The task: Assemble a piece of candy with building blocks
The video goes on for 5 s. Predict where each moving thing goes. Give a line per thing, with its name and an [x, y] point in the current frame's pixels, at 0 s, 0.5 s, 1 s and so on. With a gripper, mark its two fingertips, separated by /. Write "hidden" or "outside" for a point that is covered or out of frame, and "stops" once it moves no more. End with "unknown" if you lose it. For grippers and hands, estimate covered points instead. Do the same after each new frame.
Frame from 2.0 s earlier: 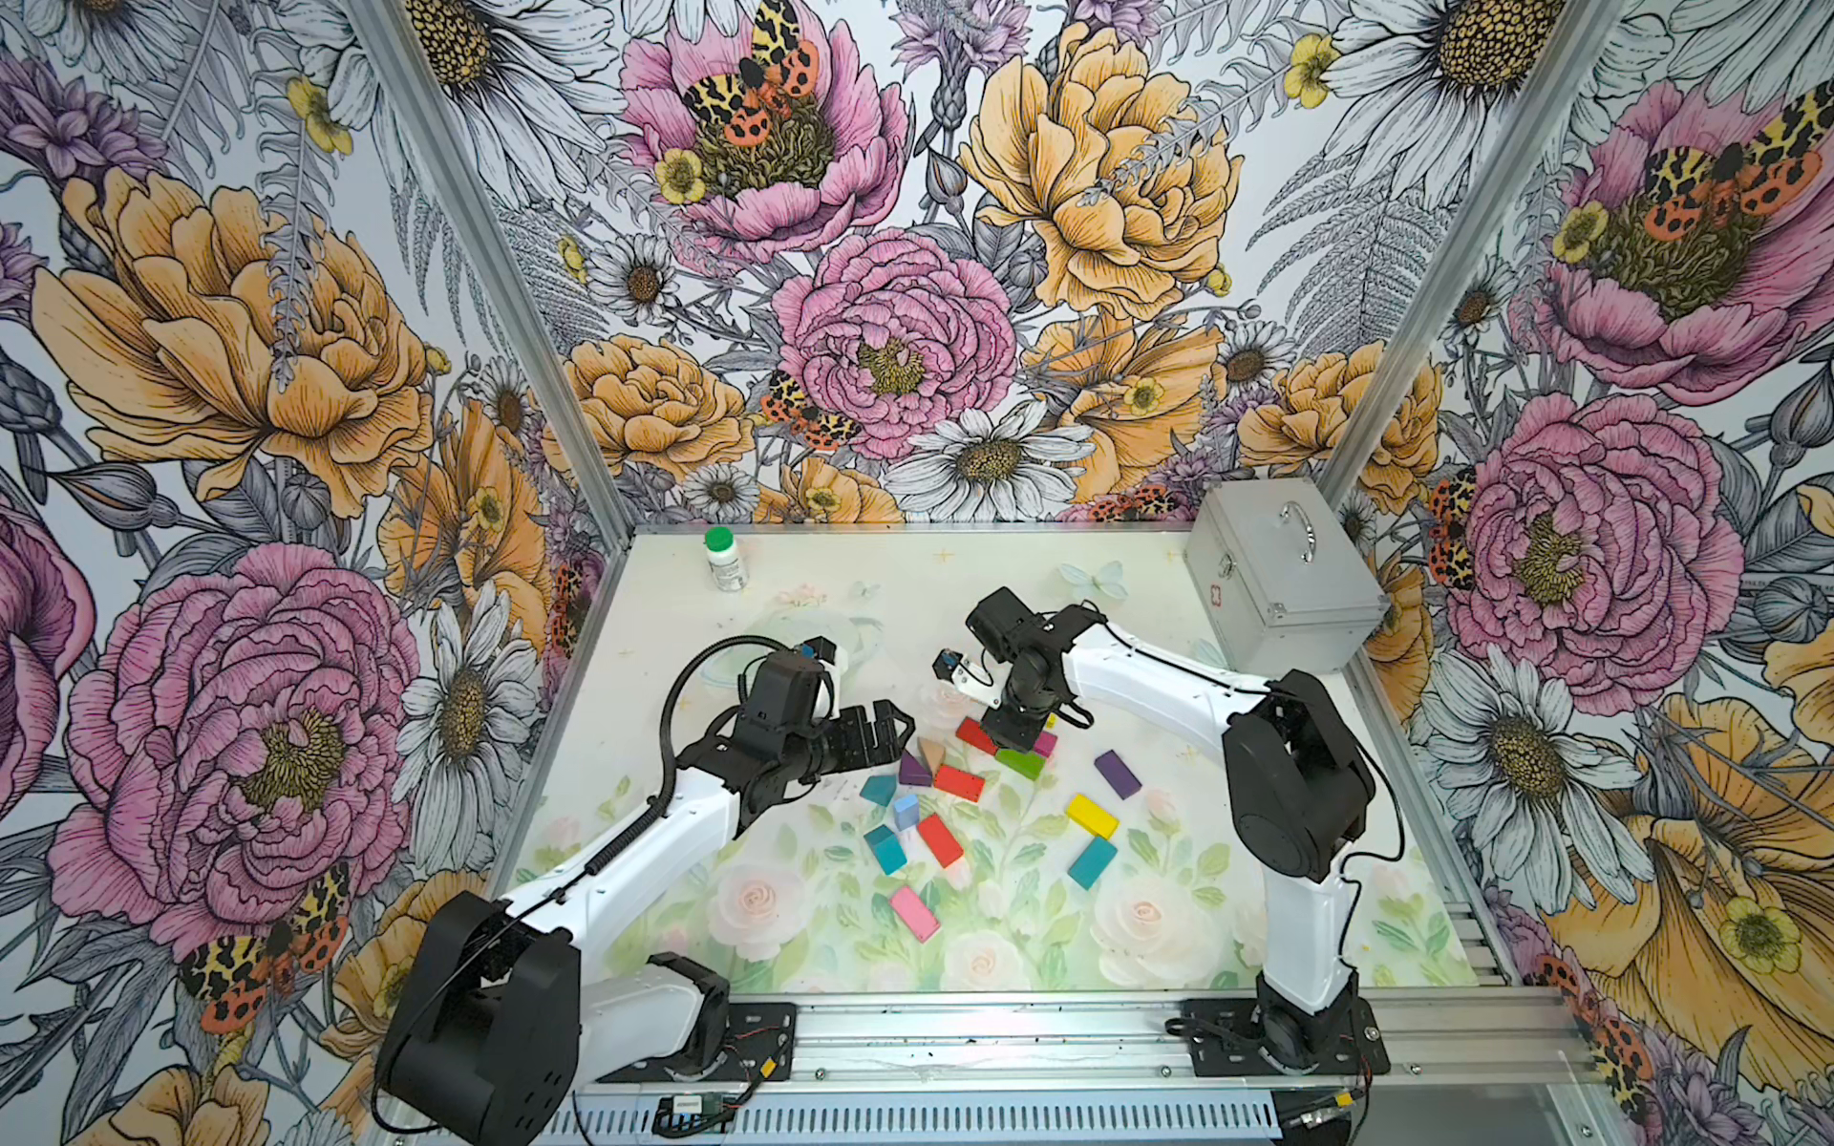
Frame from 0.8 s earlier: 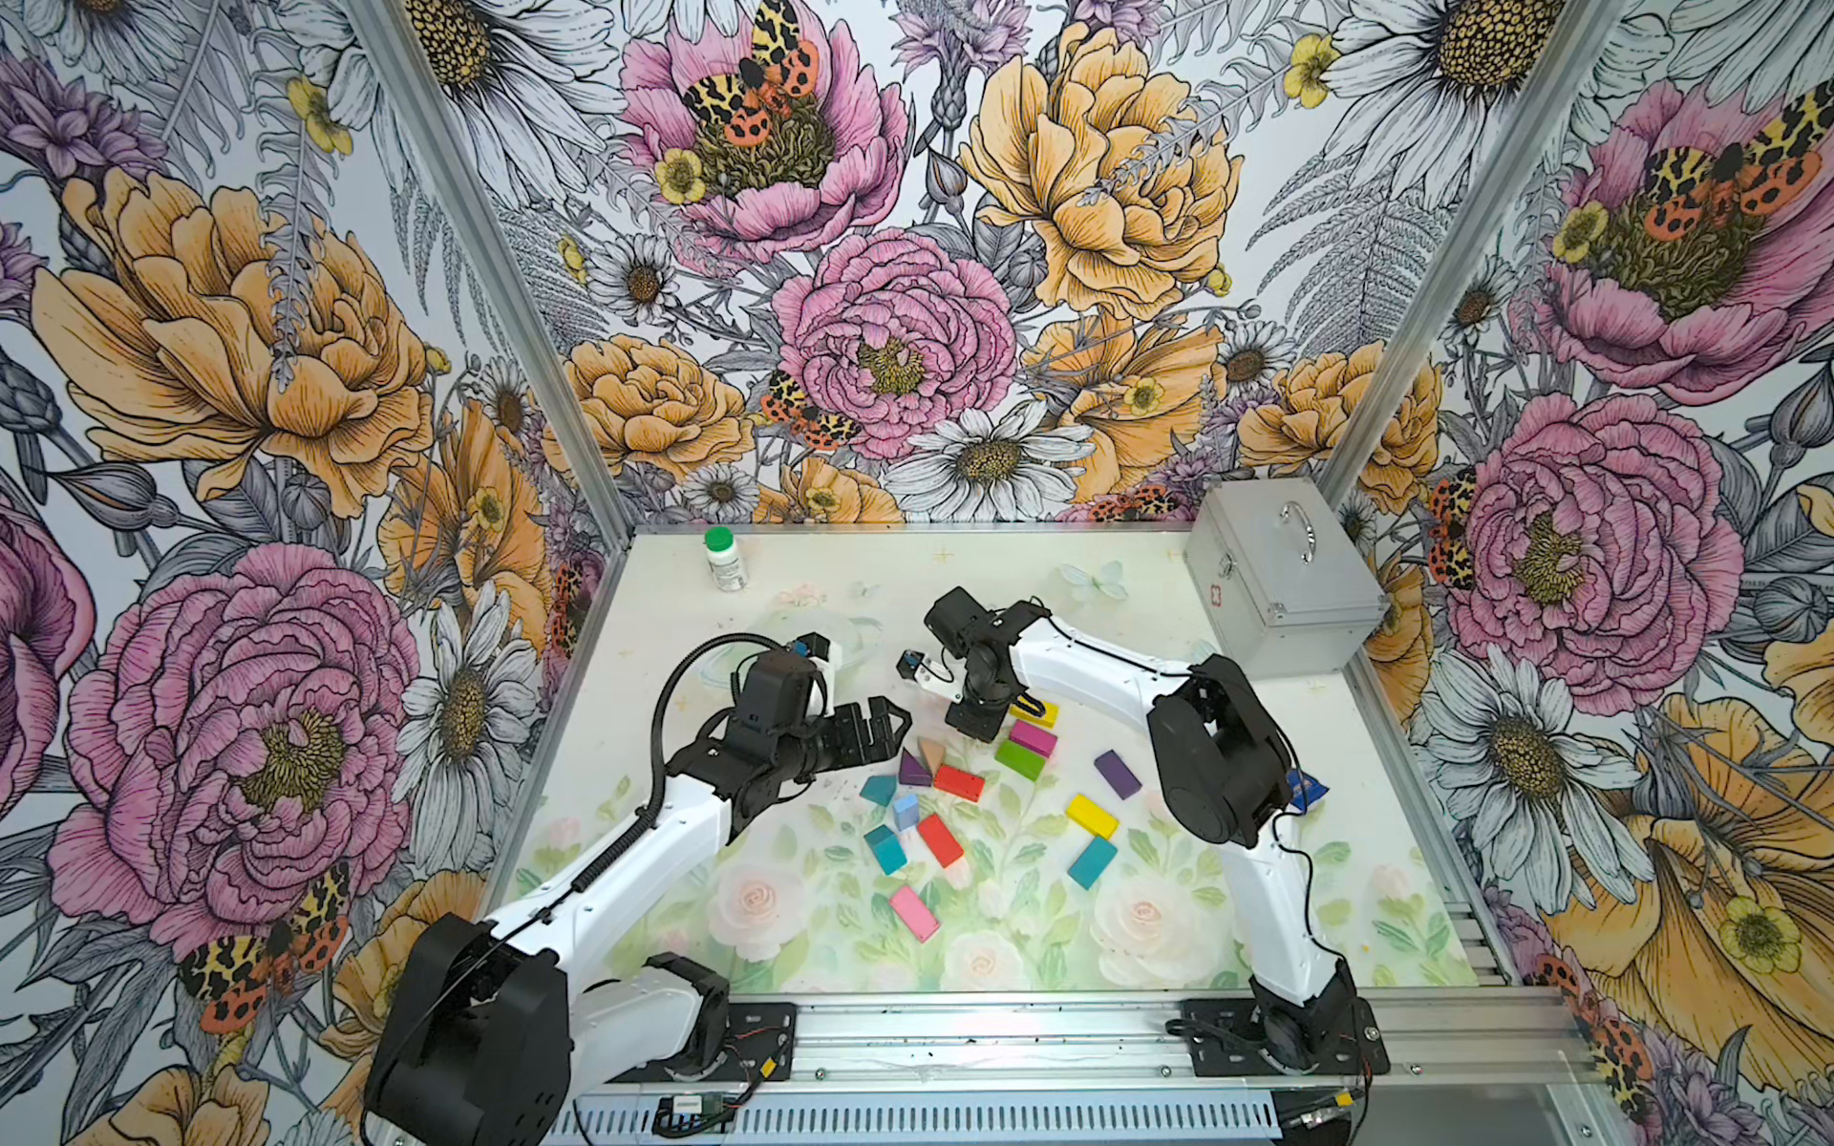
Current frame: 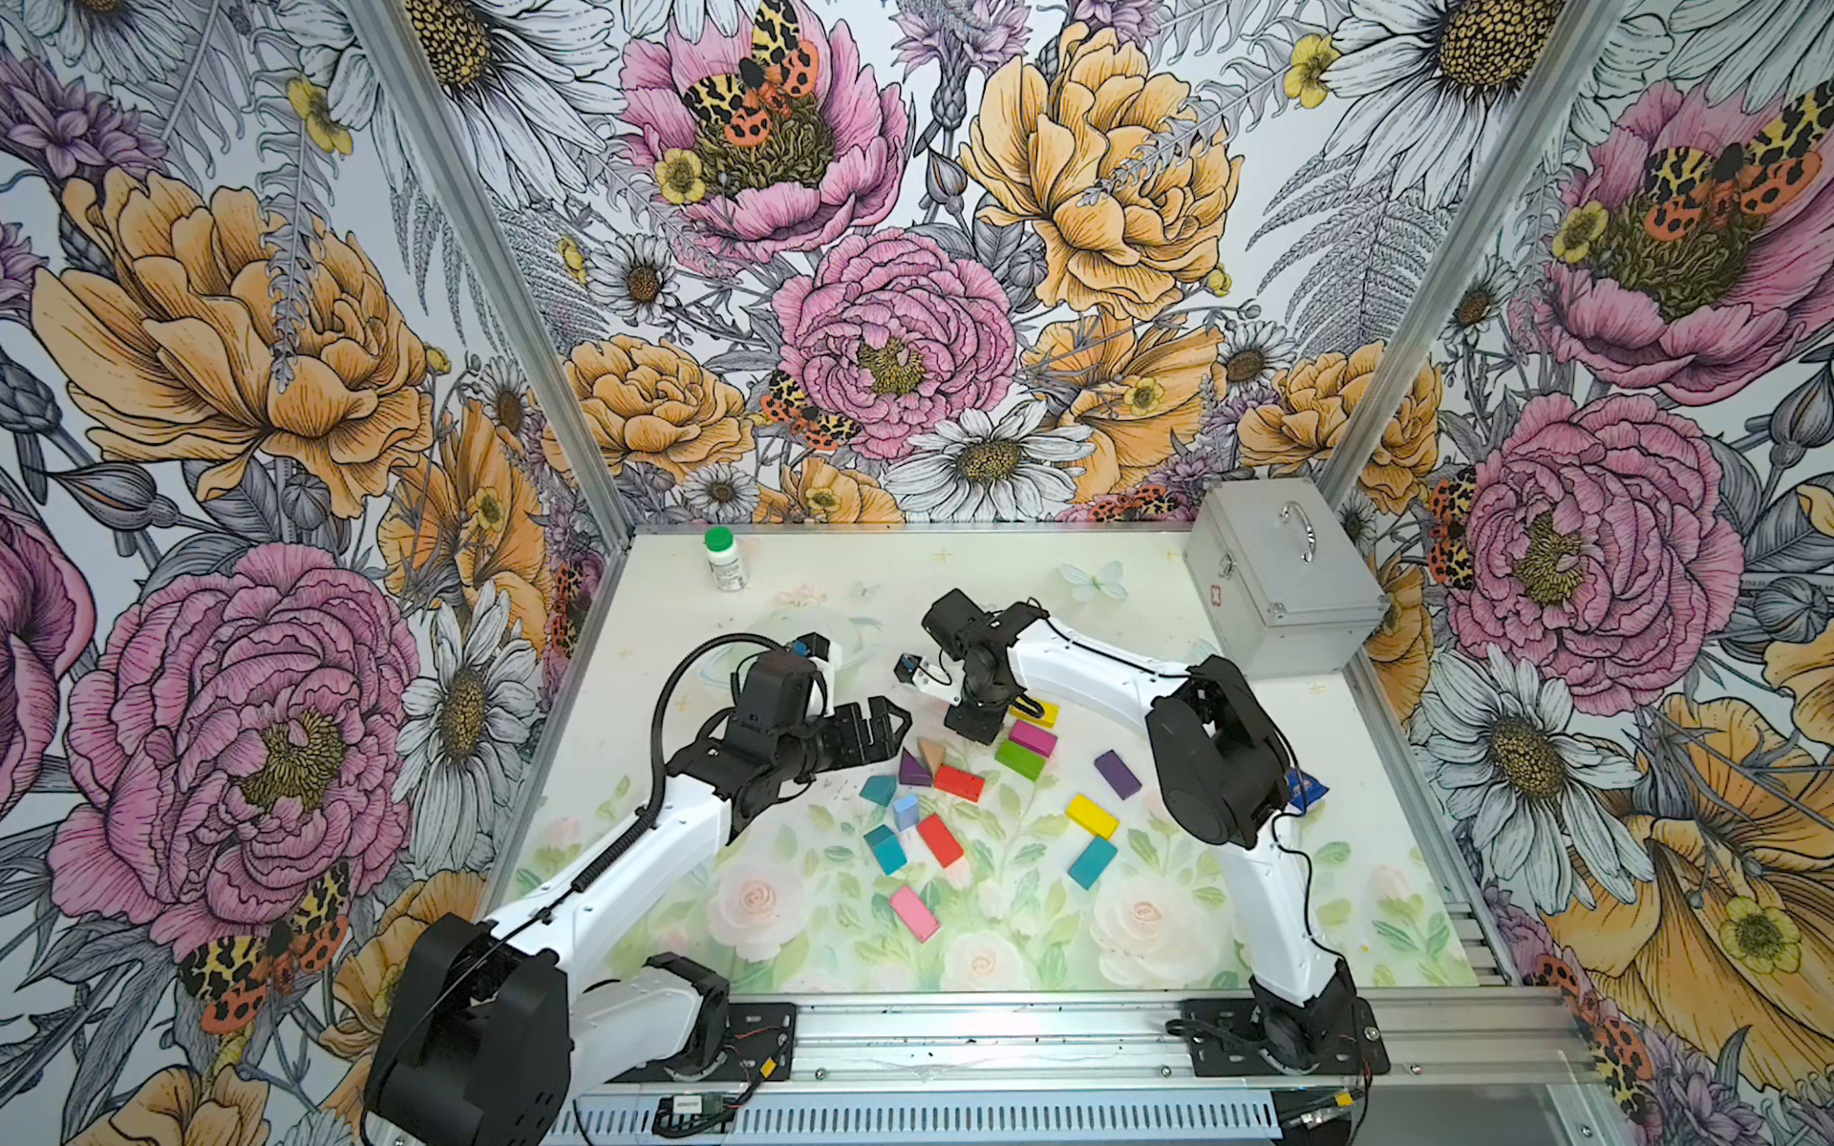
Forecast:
red rectangular block: [957, 782] [957, 782] [957, 782] [957, 782] [957, 782] hidden hidden hidden hidden [977, 739] [977, 737]
left gripper: [911, 719]/[897, 748] [911, 719]/[897, 748] [908, 719]/[894, 748] [903, 719]/[888, 751] [901, 721]/[886, 753] [900, 722]/[885, 753] [900, 721]/[885, 752] [900, 719]/[885, 751] [916, 717]/[902, 748] [976, 721]/[962, 752] [1001, 729]/[984, 758]
right gripper: [949, 722]/[986, 742] [949, 728]/[986, 748] [960, 736]/[997, 756] [949, 774]/[986, 796] [942, 774]/[980, 796] [949, 751]/[986, 772] [953, 736]/[990, 756] [951, 736]/[989, 756] [963, 735]/[997, 761] [1021, 762]/[1052, 790] [1023, 760]/[1054, 788]

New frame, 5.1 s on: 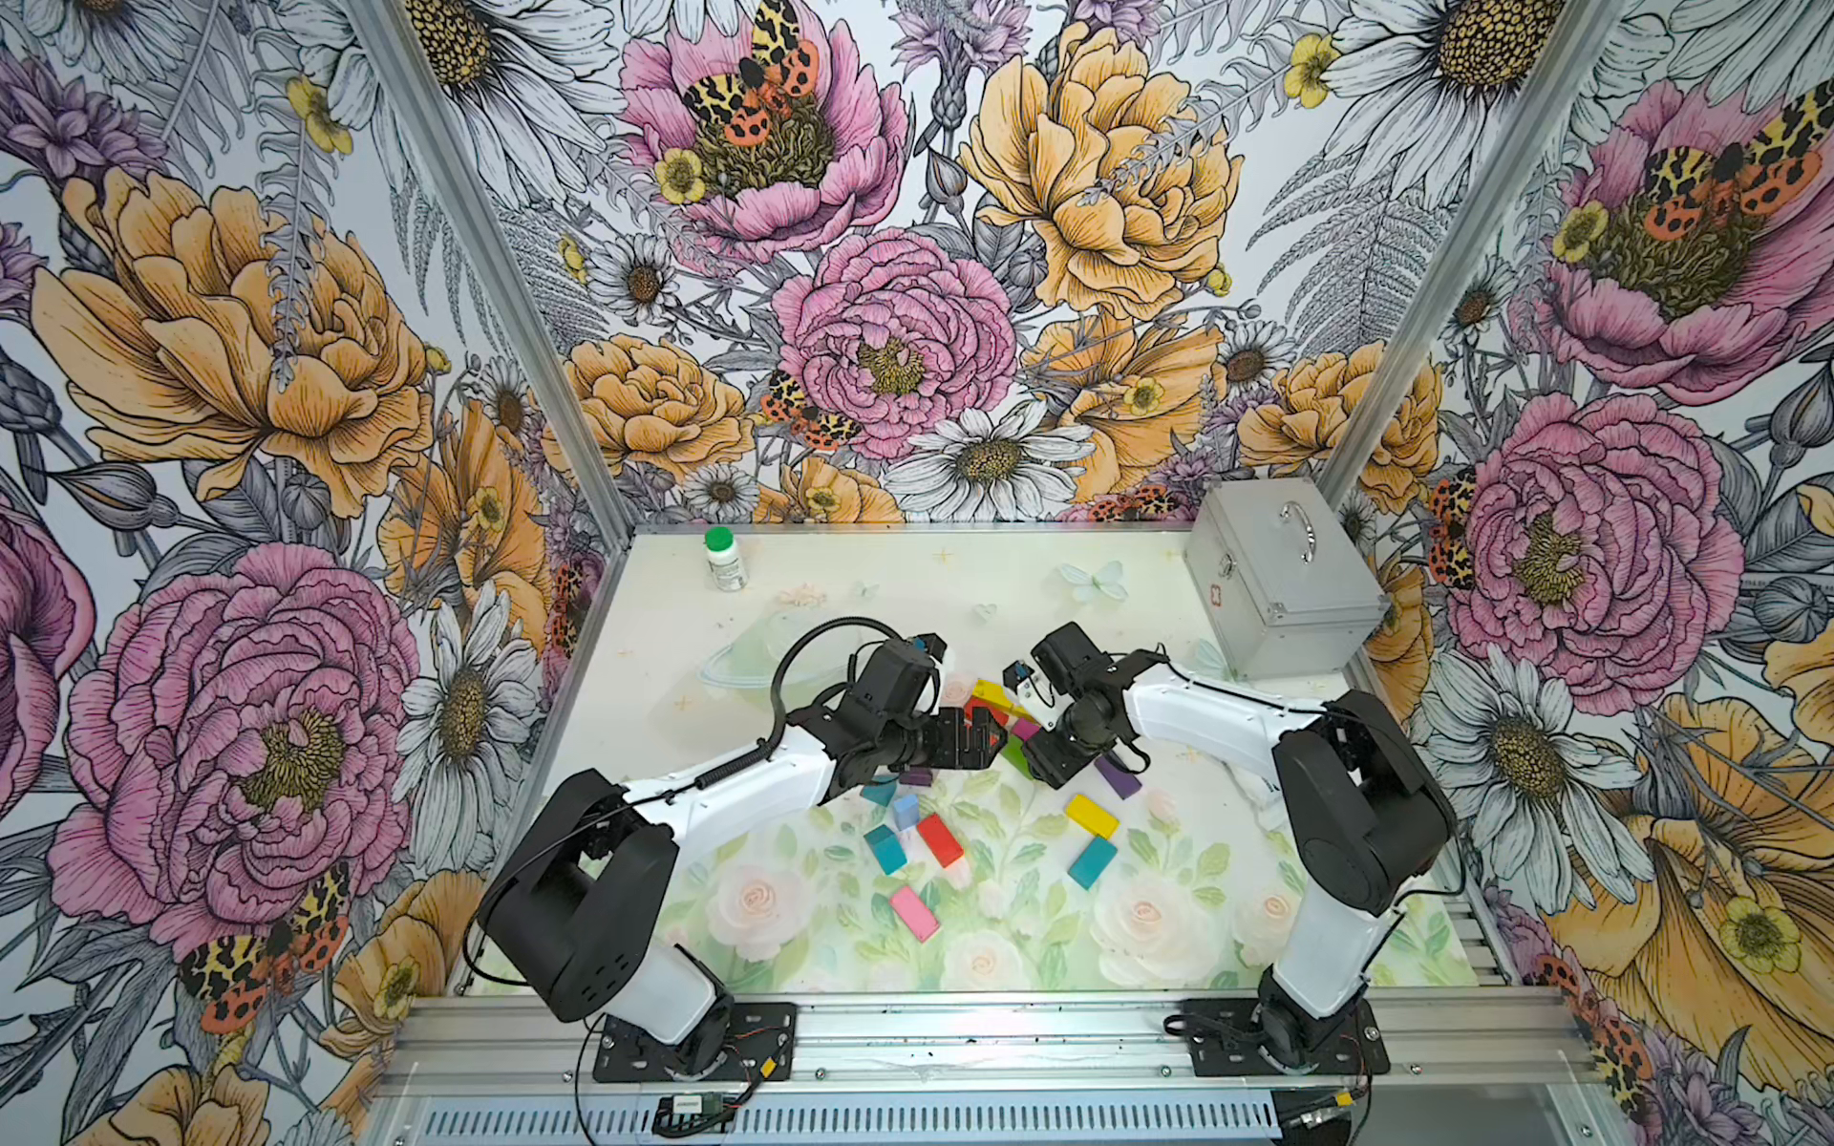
left gripper: [1006, 731]/[989, 759] [1009, 733]/[991, 762] [1009, 735]/[991, 763] [1009, 736]/[991, 765] [1028, 744]/[1009, 769] [1038, 738]/[1023, 763] [1045, 734]/[1030, 760] [991, 665]/[1002, 693] [986, 642]/[1006, 668] stops
right gripper: [1023, 759]/[1055, 788] [1017, 756]/[1046, 785] [1016, 750]/[1045, 779] [1015, 743]/[1043, 772] [1039, 720]/[1067, 755] [1047, 710]/[1073, 747] [1051, 708]/[1077, 745] [1059, 705]/[1082, 743] stops

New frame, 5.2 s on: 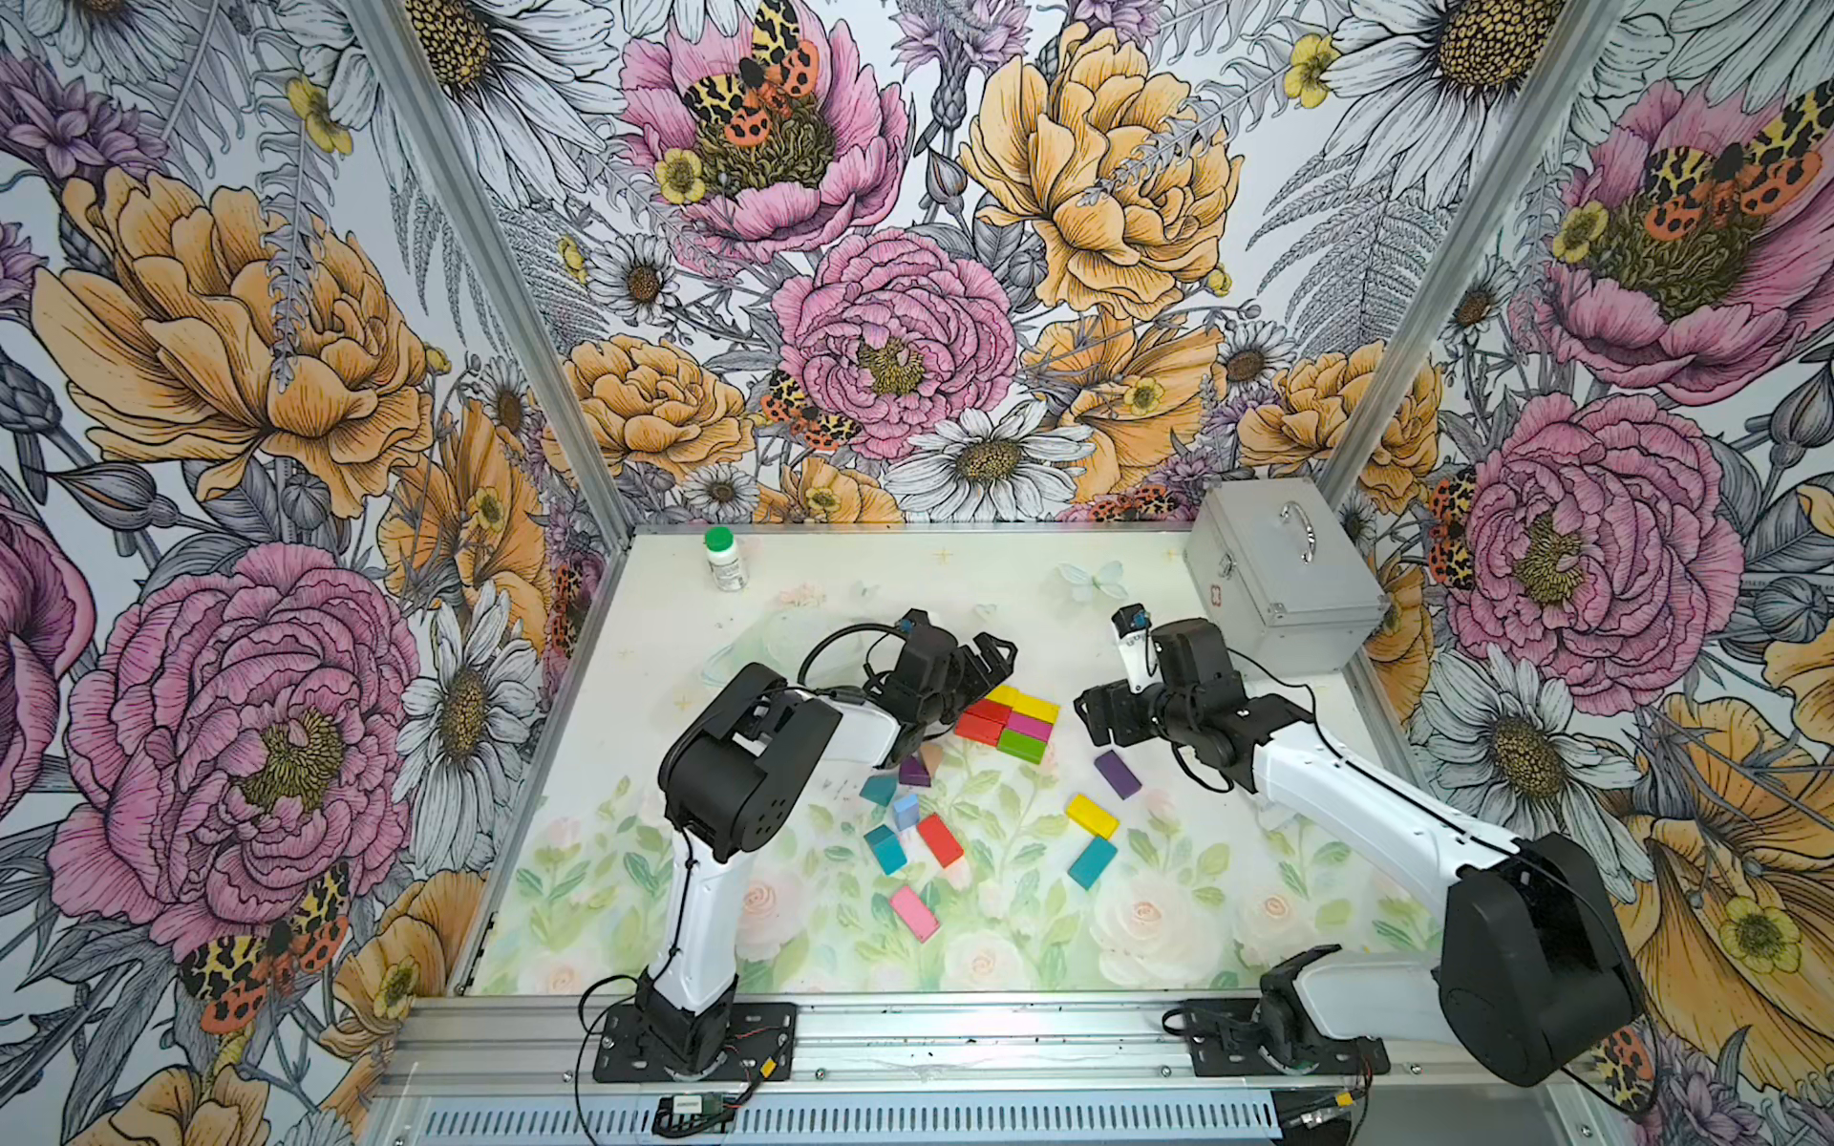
tan triangular block: [928, 753] [928, 753] [928, 753] [928, 753] hidden hidden hidden hidden hidden hidden [926, 713]
left gripper: [986, 636]/[1014, 656] [970, 629]/[989, 653] [954, 666]/[960, 693] [942, 715]/[935, 743] [946, 736]/[935, 767] [953, 744]/[942, 778] [949, 739]/[937, 774] [939, 723]/[929, 755] [938, 696]/[929, 725] [950, 685]/[941, 713] [971, 688]/[960, 716]
right gripper: [1075, 705]/[1097, 745] [1091, 719]/[1114, 759] [1100, 736]/[1123, 776] [1071, 731]/[1094, 768] [1038, 744]/[1064, 775] [1034, 758]/[1063, 786] [1040, 753]/[1069, 784] stops

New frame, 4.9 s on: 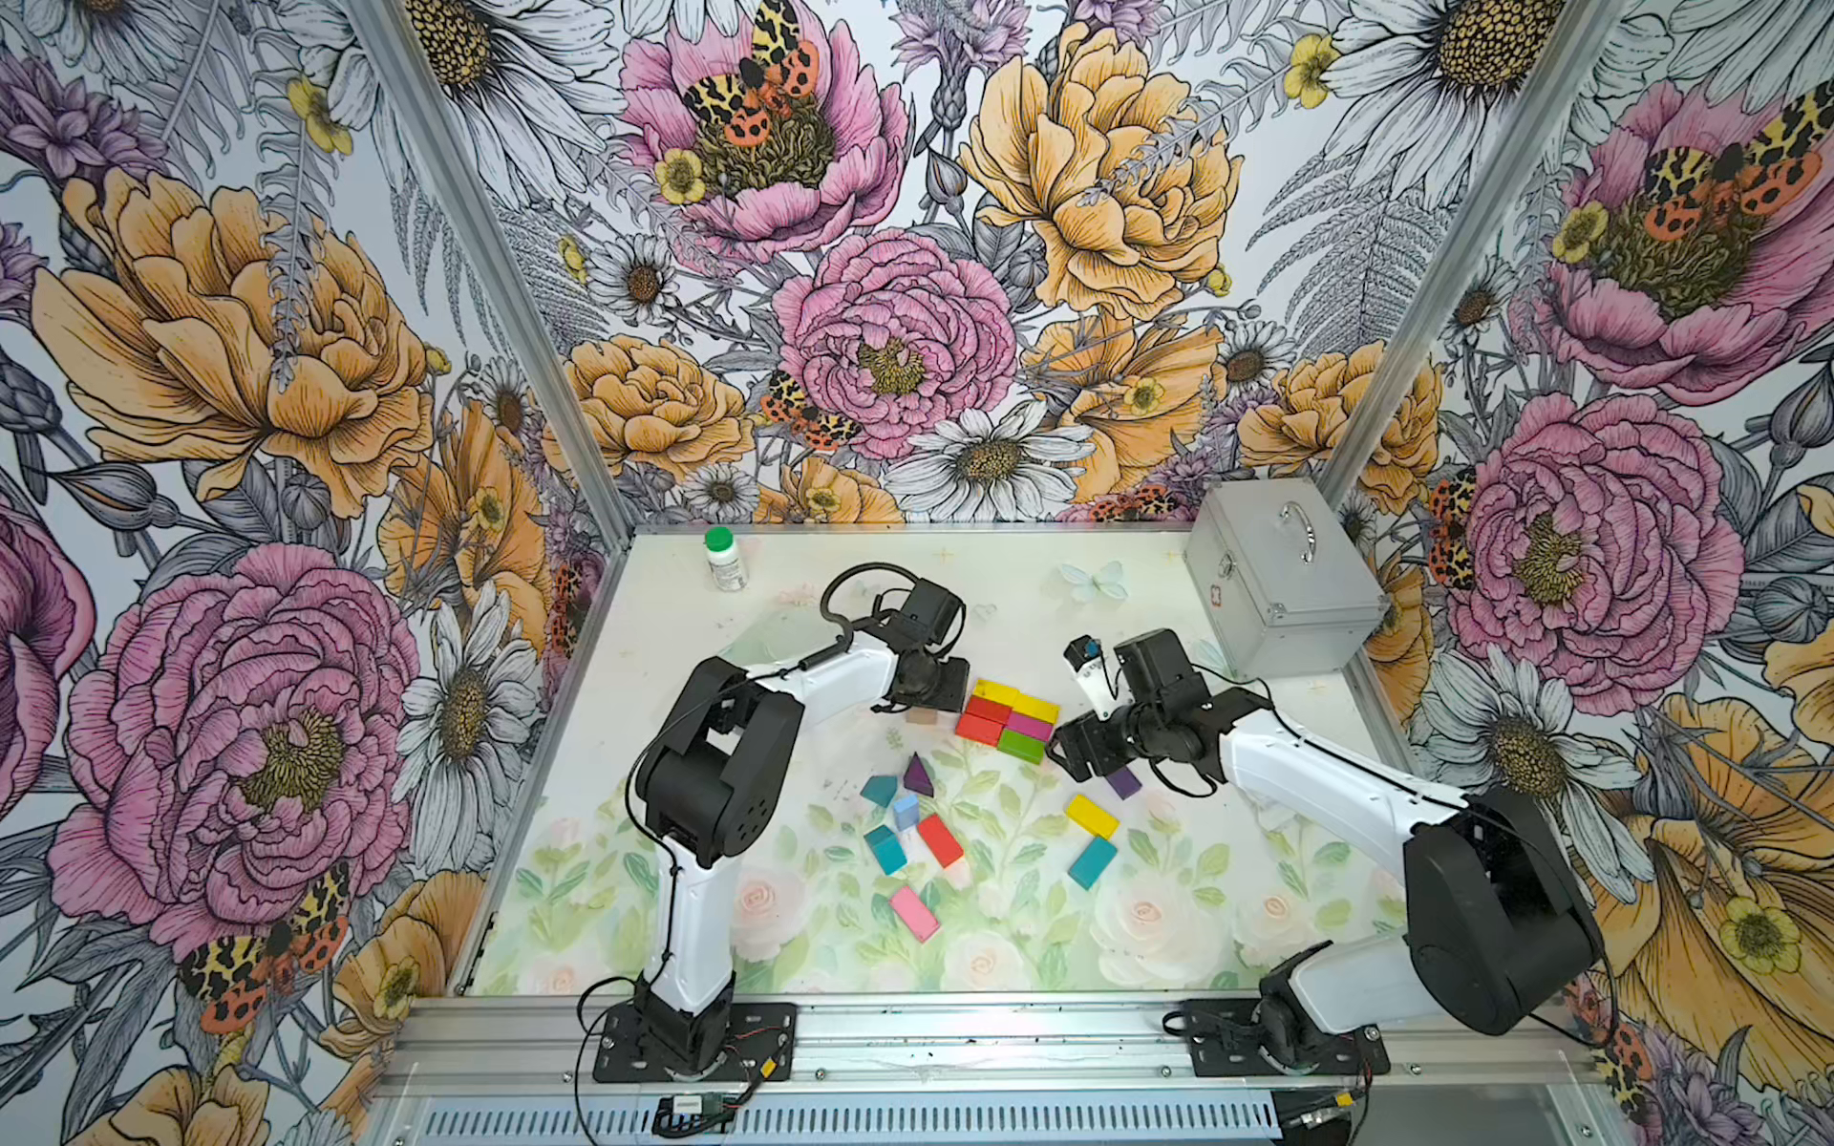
left gripper: [969, 685]/[957, 713] [965, 688]/[958, 719] [965, 697]/[957, 726] [947, 694]/[946, 723] [927, 702]/[925, 731] [913, 706]/[912, 737] [914, 709]/[915, 740] [921, 698]/[924, 728] stops
right gripper: [1046, 751]/[1077, 779] [1044, 748]/[1075, 777] [1045, 745]/[1077, 776] [1044, 745]/[1075, 774] [1043, 743]/[1075, 774] [1043, 742]/[1075, 774] [1043, 742]/[1076, 774] [1043, 741]/[1079, 772] [1035, 742]/[1076, 775] [1014, 749]/[1061, 784] [989, 753]/[1040, 793]

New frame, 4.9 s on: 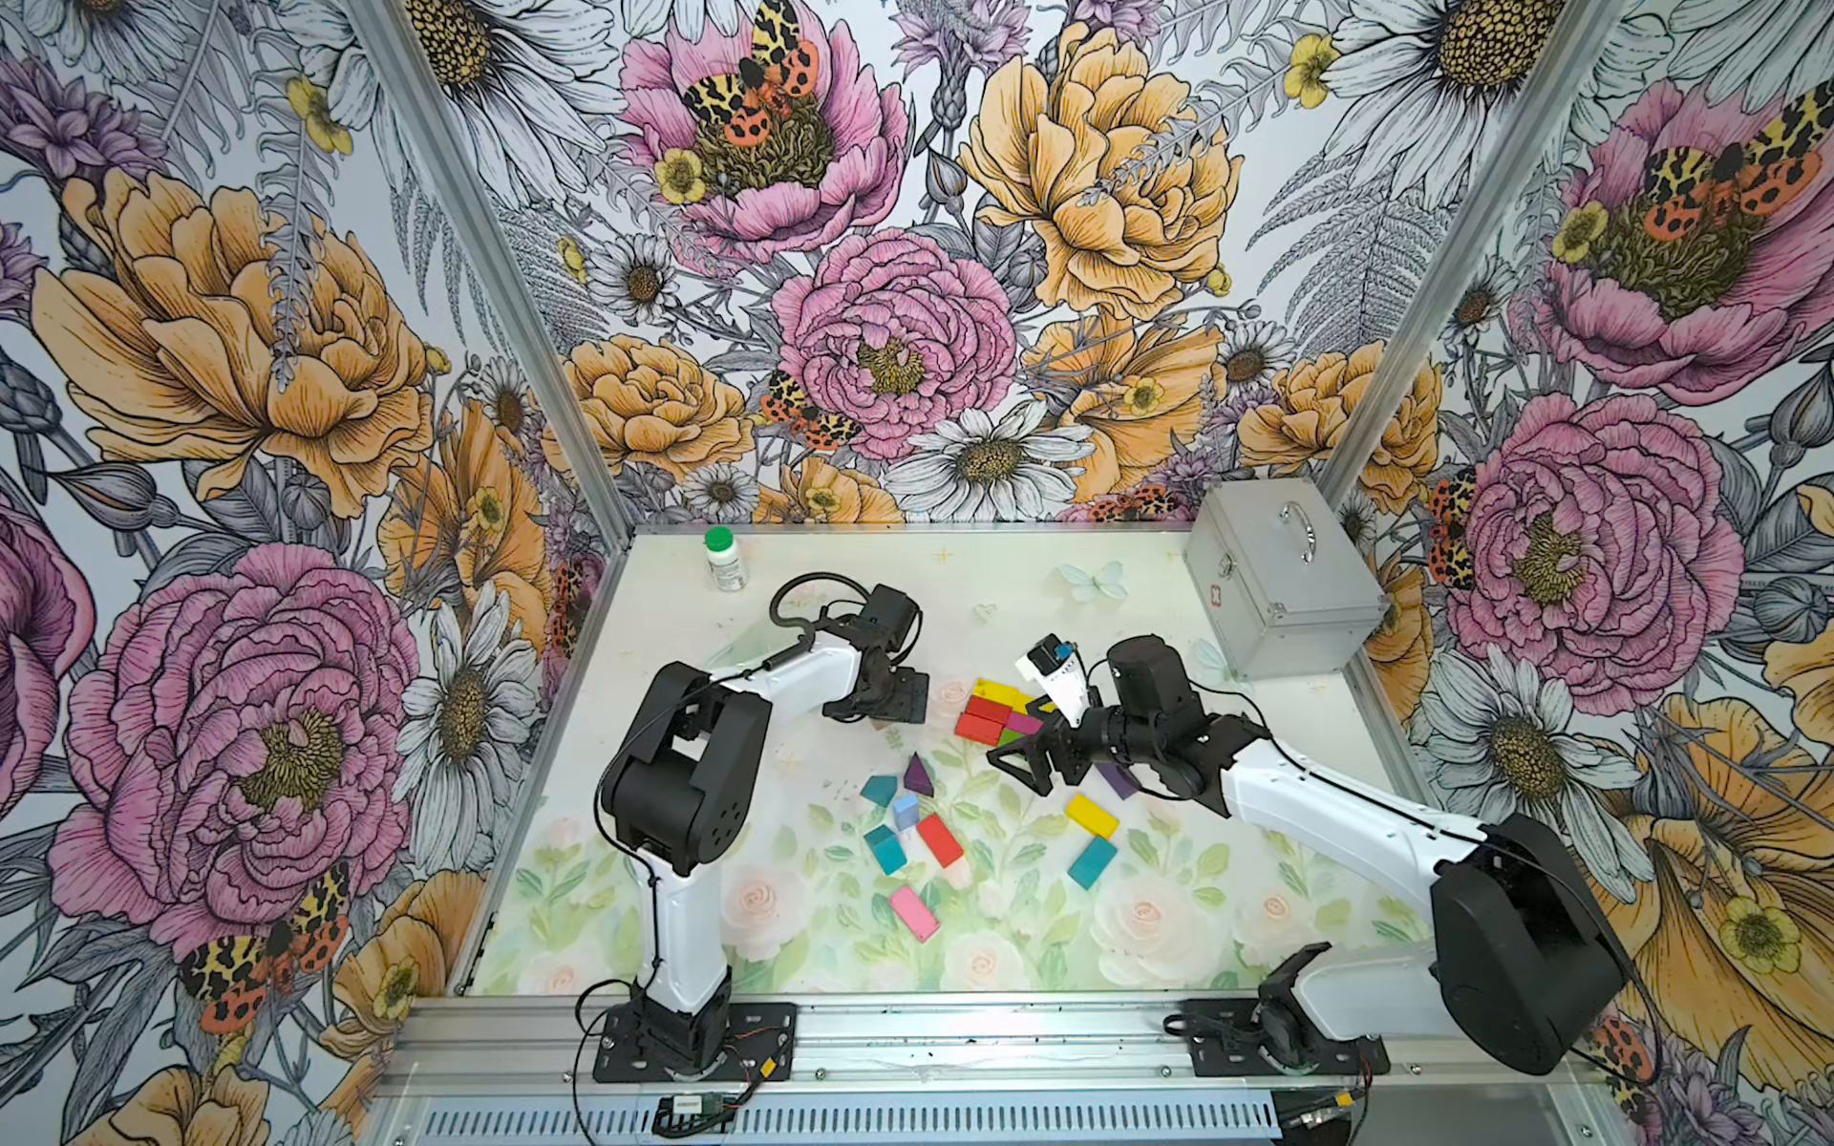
left gripper: [928, 693]/[920, 722] [920, 695]/[912, 726] [940, 674]/[929, 704] [1003, 642]/[991, 671] [1054, 646]/[1041, 673] [1061, 658]/[1046, 685] [1056, 657]/[1042, 685] [1052, 656]/[1037, 685] [1056, 660]/[1044, 685] [1059, 663]/[1047, 687] [1034, 671]/[1021, 700]
right gripper: [989, 753]/[1040, 794] [991, 749]/[1040, 790] [1006, 743]/[1051, 781] [1042, 727]/[1080, 769] [1068, 713]/[1099, 761] [1072, 711]/[1101, 759] [1073, 711]/[1102, 757] [1075, 711]/[1103, 756] [1078, 707]/[1107, 753] [1082, 706]/[1110, 755] [1067, 713]/[1096, 760]

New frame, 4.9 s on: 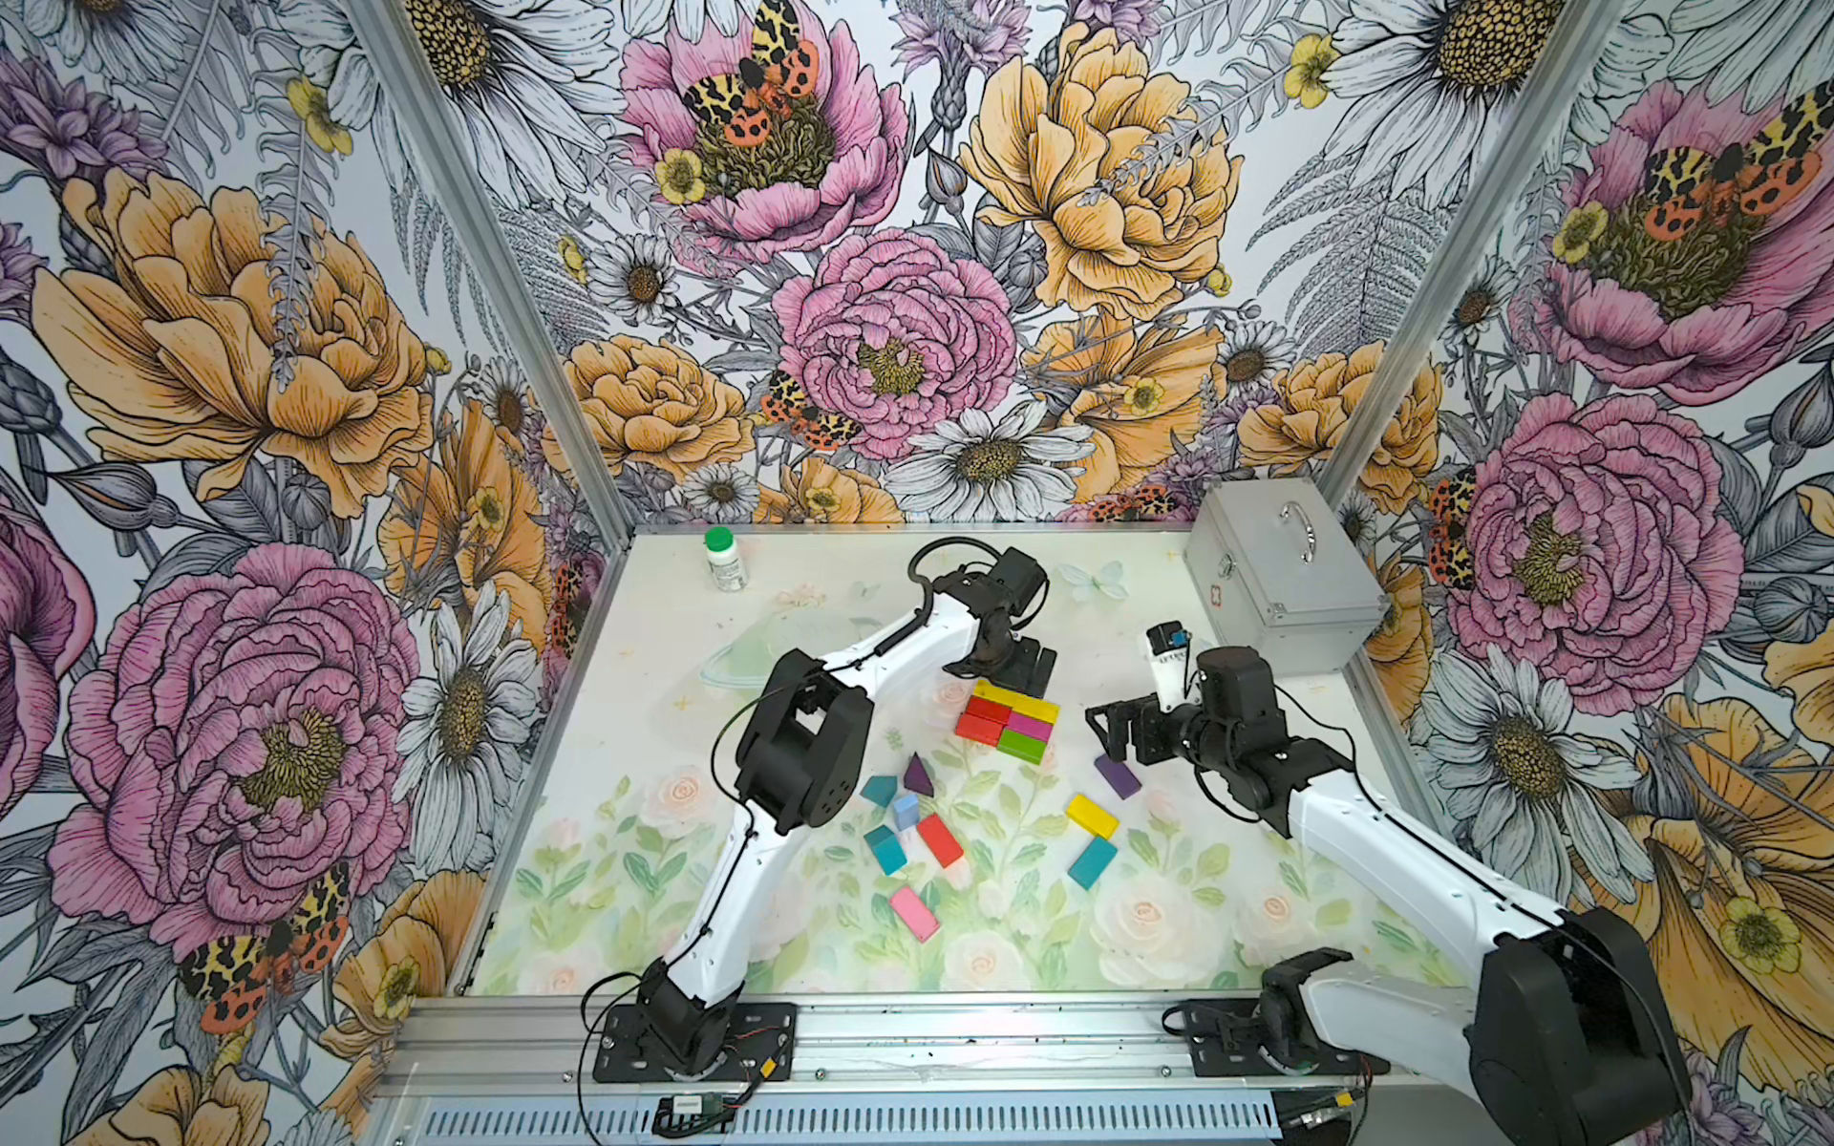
purple triangular block: [917, 776] [917, 776] [917, 776] [919, 778] [929, 785] [943, 798] stops
left gripper: [1055, 668]/[1040, 696] [950, 686]/[945, 714] [846, 704]/[850, 733] [836, 704]/[838, 733] [844, 701]/[846, 733] [849, 698]/[852, 730] [852, 699]/[855, 731] [857, 711]/[857, 742] [871, 725]/[868, 756] stops
right gripper: [1086, 711]/[1115, 759] [990, 725]/[1022, 764] [893, 739]/[930, 770] [880, 752]/[918, 780] [898, 759]/[935, 787] [920, 774]/[953, 800] [944, 788]/[976, 815] [957, 799]/[994, 831] [933, 805]/[981, 824] stops

